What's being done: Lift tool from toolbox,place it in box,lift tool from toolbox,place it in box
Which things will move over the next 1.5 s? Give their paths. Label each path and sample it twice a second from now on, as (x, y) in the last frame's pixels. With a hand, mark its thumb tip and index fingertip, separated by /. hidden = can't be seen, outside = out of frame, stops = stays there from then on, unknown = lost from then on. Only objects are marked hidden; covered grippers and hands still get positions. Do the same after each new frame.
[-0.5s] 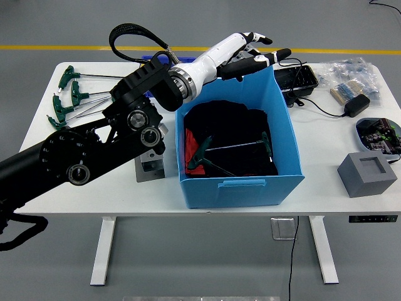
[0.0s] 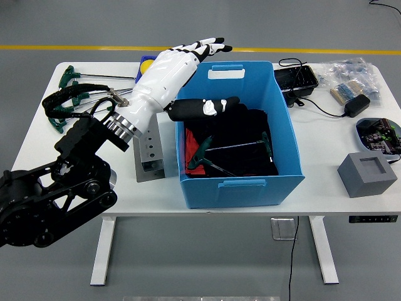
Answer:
white and black five-fingered robot hand: (238, 100)/(231, 49) (207, 117)/(194, 67) (171, 104)/(146, 61) (130, 93)/(96, 64)

